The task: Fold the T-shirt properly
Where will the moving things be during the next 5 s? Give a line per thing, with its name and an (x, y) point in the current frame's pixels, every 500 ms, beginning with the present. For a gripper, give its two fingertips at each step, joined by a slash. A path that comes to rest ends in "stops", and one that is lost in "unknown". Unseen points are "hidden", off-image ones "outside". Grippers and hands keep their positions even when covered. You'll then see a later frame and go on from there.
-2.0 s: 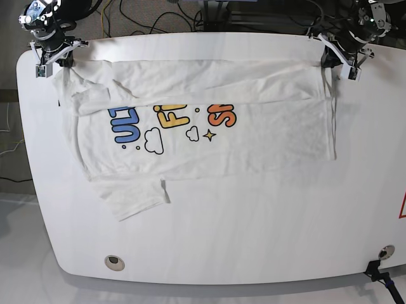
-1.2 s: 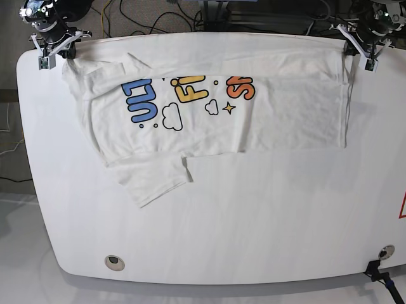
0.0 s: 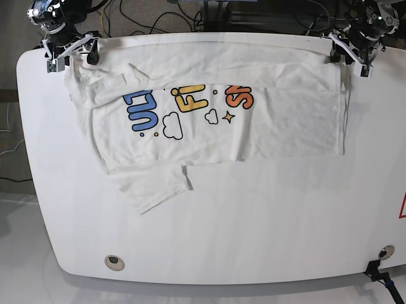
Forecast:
robot's left gripper: (345, 62)/(335, 61) (370, 62)/(359, 61) (378, 88)/(366, 87) (356, 138)/(344, 135) (344, 151)/(333, 149) (351, 157)/(341, 156) (350, 158)/(340, 157) (348, 153)/(338, 153) (352, 152)/(343, 151) (347, 145)/(338, 145) (345, 145)/(335, 144)
robot's right gripper: (91, 62)/(72, 60) (83, 59)/(60, 60) (80, 71)/(56, 72) (92, 118)/(68, 121) (95, 152)/(74, 153) (108, 160)/(88, 160) (110, 160)/(91, 159) stops

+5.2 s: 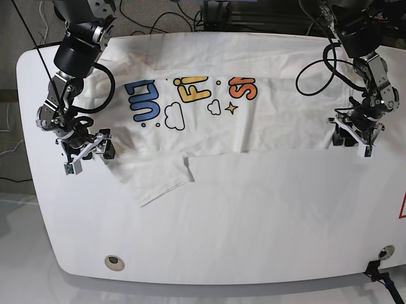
white printed T-shirt: (202, 103) (202, 103) (202, 103) (202, 103) (202, 103) (203, 103) (203, 103) (201, 102) (199, 100) (199, 91) (199, 82)
robot's left gripper: (344, 145)/(335, 144) (340, 145)/(334, 144) (333, 146)/(327, 145) (330, 145)/(330, 145) (330, 145)/(330, 145) (330, 145)/(330, 145) (330, 145)/(330, 145) (331, 145)/(331, 145) (345, 141)/(345, 141) (352, 141)/(352, 141) (347, 116)/(347, 116)
robot's right gripper: (111, 158)/(92, 157) (111, 158)/(92, 157) (111, 158)/(92, 157) (111, 158)/(92, 157) (102, 156)/(101, 156) (111, 158)/(98, 157) (114, 158)/(111, 158) (108, 157)/(107, 158) (94, 165)/(93, 165) (89, 149)/(88, 150) (90, 120)/(89, 121)

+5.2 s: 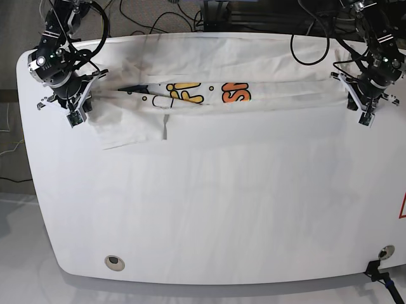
white printed T-shirt: (199, 78) (200, 74) (200, 71) (200, 70) (200, 70) (200, 78) (199, 89) (199, 112) (203, 112) (209, 112) (209, 112)
robot's left gripper: (350, 112)/(350, 111) (355, 104)/(355, 104) (356, 99)/(342, 93) (358, 125)/(343, 118) (328, 101)/(328, 101) (311, 97)/(311, 97) (313, 109)/(313, 109) (314, 127)/(314, 127) (317, 127)/(317, 127) (328, 132)/(328, 132) (340, 154)/(330, 149)
robot's right gripper: (89, 113)/(88, 113) (88, 92)/(87, 92) (105, 80)/(80, 89) (113, 101)/(85, 112) (112, 92)/(111, 92) (114, 80)/(114, 80) (113, 98)/(112, 98) (108, 121)/(108, 121) (102, 127)/(102, 127) (102, 155)/(89, 157) (115, 165)/(103, 166)

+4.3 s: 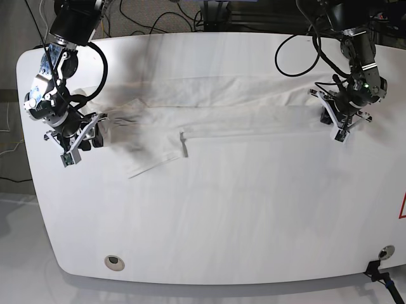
robot's left gripper: (321, 125)/(321, 125) (337, 148)/(328, 144) (341, 154)/(331, 150) (340, 152)/(330, 148) (342, 150)/(332, 146) (342, 150)/(332, 146) (341, 150)/(332, 145) (339, 145)/(329, 141) (339, 142)/(329, 138) (339, 142)/(329, 138) (331, 141)/(325, 138)
robot's right gripper: (100, 144)/(91, 146) (105, 161)/(93, 163) (127, 168)/(116, 168) (138, 163)/(127, 164) (141, 160)/(130, 161) (144, 158)/(143, 158) (131, 158)/(130, 158) (132, 127)/(132, 127) (129, 102)/(128, 102) (134, 107)/(116, 115) (123, 133)/(113, 137)

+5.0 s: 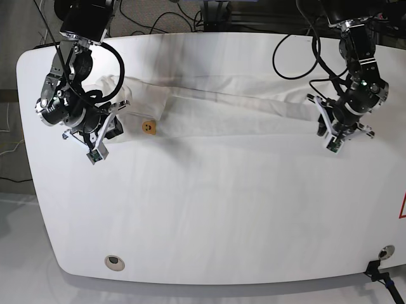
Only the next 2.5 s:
robot's left gripper: (331, 141)/(325, 138) (308, 130)/(308, 130) (296, 128)/(296, 128) (314, 126)/(313, 125) (327, 132)/(327, 132) (328, 114)/(328, 114)
robot's right gripper: (123, 133)/(113, 137) (129, 117)/(129, 117) (135, 114)/(134, 114) (131, 114)/(131, 114) (131, 136)/(131, 136) (135, 119)/(135, 119)

